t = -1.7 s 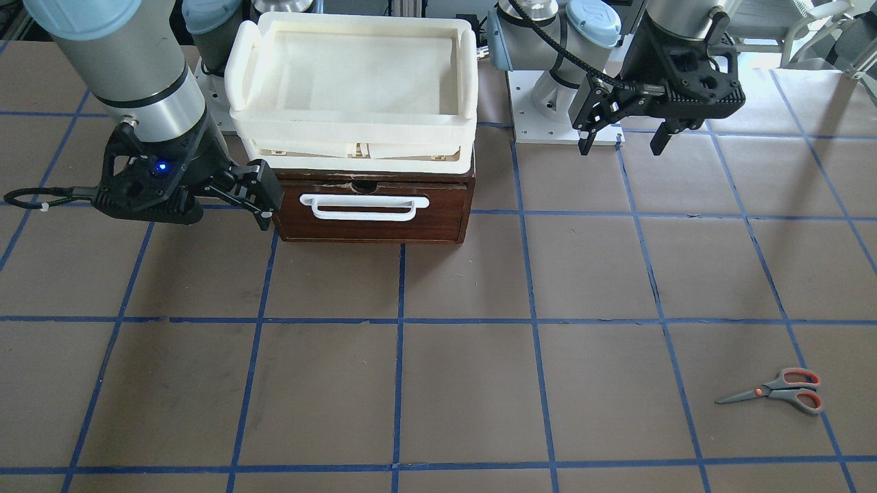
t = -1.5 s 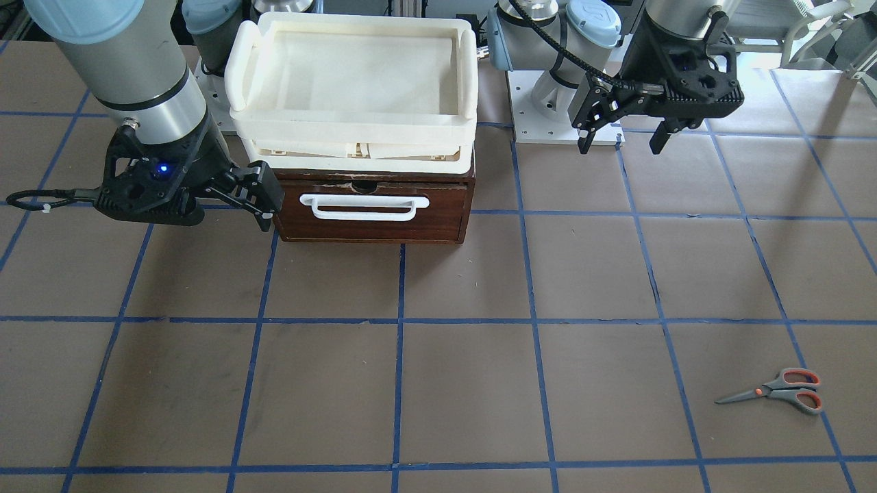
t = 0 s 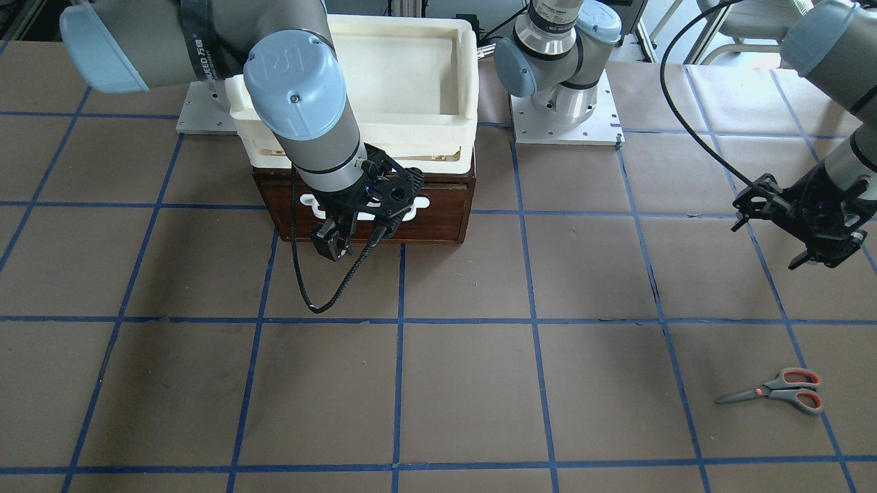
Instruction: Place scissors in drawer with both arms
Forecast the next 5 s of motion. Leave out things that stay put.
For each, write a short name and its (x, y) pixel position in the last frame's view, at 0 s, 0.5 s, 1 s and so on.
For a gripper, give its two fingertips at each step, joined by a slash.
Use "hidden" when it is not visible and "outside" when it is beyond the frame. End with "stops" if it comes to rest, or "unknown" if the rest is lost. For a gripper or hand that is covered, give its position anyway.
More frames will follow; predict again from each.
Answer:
wooden drawer with white handle: (373, 174) (373, 174) (373, 174) (373, 174) (373, 174) (373, 174) (372, 175) (370, 182) (367, 189) (368, 212) (370, 234)
robot's left gripper: (786, 265)/(733, 230) (813, 302)/(771, 260) (812, 340)/(778, 296) (806, 375)/(777, 328) (785, 391)/(761, 344) (785, 410)/(760, 363) (783, 417)/(758, 370) (774, 409)/(759, 381) (773, 404)/(764, 386) (782, 402)/(773, 384) (786, 401)/(776, 382)
robot's right gripper: (377, 199)/(348, 247) (354, 217)/(355, 271) (351, 214)/(357, 267) (360, 209)/(362, 261) (364, 202)/(365, 253) (364, 203)/(366, 251) (365, 208)/(366, 252) (363, 220)/(364, 245) (366, 239)/(367, 254) (371, 276)/(372, 291) (371, 301)/(372, 316)

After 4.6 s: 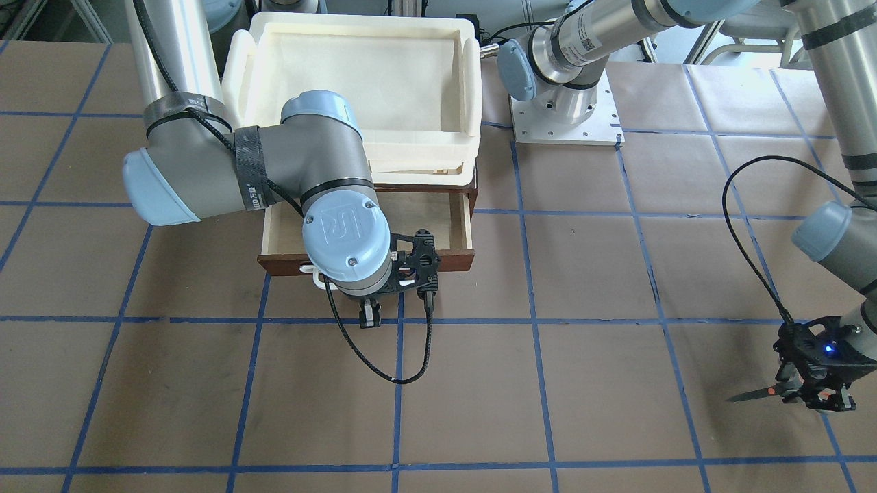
grey and orange scissors: (789, 390) (788, 385) (779, 381) (752, 377) (648, 337) (540, 294) (444, 255) (414, 232) (408, 234) (407, 240) (407, 244)
wooden drawer with white handle: (369, 216) (370, 238) (371, 252) stops
robot's left gripper: (784, 402)/(774, 384) (786, 400)/(777, 381) (784, 393)/(775, 373) (752, 390)/(744, 368) (677, 351)/(669, 329) (540, 303)/(533, 282) (435, 263)/(430, 243) (408, 241)/(403, 223) (399, 240)/(395, 223) (400, 242)/(396, 224) (400, 245)/(389, 208)
robot's right gripper: (370, 280)/(371, 295) (372, 306)/(373, 321) (373, 325)/(374, 345) (341, 304)/(338, 355) (269, 247)/(233, 306) (230, 188)/(161, 220) (268, 183)/(194, 191) (293, 185)/(221, 191) (272, 193)/(199, 192) (261, 195)/(189, 191) (259, 202)/(185, 197)

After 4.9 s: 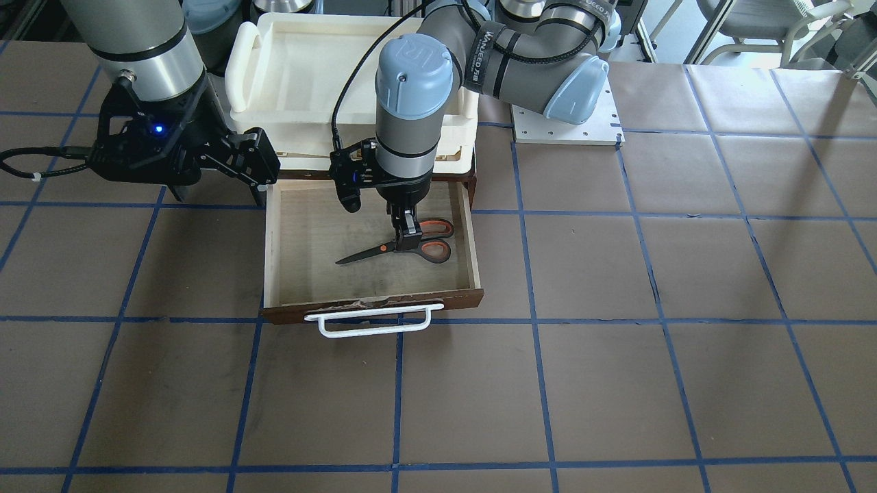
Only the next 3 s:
robot's left gripper: (399, 245)/(391, 214) (419, 241)/(397, 200) (499, 239)/(453, 202) (586, 203)/(524, 178) (630, 161)/(565, 152) (665, 151)/(598, 150) (670, 140)/(603, 142)

